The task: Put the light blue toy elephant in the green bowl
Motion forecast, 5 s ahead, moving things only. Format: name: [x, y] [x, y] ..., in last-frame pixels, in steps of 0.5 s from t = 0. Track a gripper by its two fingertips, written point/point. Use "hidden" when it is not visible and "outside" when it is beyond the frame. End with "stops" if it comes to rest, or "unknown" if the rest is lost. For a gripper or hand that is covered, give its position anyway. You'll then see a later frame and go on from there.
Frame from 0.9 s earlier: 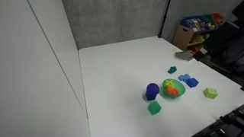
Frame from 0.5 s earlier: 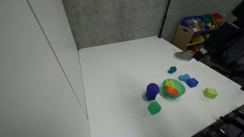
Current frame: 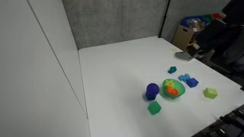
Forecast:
gripper: [205, 53]/[191, 55] [195, 48]/[181, 50] [192, 51]/[179, 53] [194, 56]/[181, 57] [200, 62]/[188, 63] [201, 65]/[189, 66] [201, 64]/[189, 65] [198, 66]/[186, 67] [196, 72]/[185, 72] [195, 75]/[184, 75] [193, 76]/[182, 76]

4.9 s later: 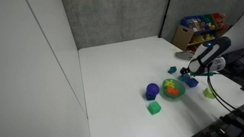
light blue toy elephant: [184, 78] [184, 78] [184, 78] [182, 75] [180, 72] [178, 69] [177, 70] [180, 78] [179, 83] [179, 84] [180, 85]
gripper: [193, 76]/[183, 76] [193, 76]/[182, 76] [192, 77]/[181, 76] [189, 78]/[179, 77] [185, 76]/[181, 75] [180, 70]/[177, 69] [178, 70]/[175, 70] [181, 79]/[178, 79] [183, 80]/[176, 81] [186, 71]/[174, 71] [195, 61]/[183, 63]

